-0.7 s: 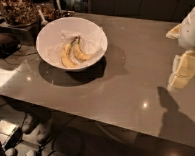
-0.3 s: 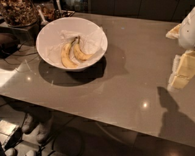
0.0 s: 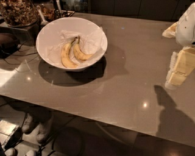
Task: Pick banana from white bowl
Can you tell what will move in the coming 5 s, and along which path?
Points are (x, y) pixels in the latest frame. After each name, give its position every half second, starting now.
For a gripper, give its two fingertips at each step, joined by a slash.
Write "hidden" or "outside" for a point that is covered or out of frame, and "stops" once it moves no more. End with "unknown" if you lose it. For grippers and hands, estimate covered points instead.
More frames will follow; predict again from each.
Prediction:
robot gripper: (169, 87)/(163, 35) (155, 81)/(144, 35) (139, 77)/(130, 34) (122, 74)/(119, 33) (105, 67)/(104, 33) (99, 66)/(99, 32) (91, 59)/(93, 30) (84, 53)/(89, 29) (81, 50)/(89, 31) (79, 52)/(88, 36) (79, 55)/(88, 40)

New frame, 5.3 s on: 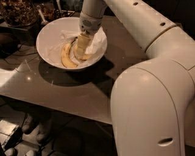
yellow banana: (82, 53) (82, 53) (82, 53) (82, 53) (82, 53) (81, 54) (79, 54) (82, 49) (85, 44) (92, 42) (102, 41)
robot gripper: (79, 57)/(87, 43) (80, 59)/(89, 45) (81, 61)/(90, 48) (80, 62)/(88, 49) (80, 62)/(88, 51) (80, 62)/(86, 52) (79, 62)/(83, 55) (83, 57)/(87, 50) (88, 52)/(91, 45) (95, 51)/(98, 43) (106, 52)/(107, 42)

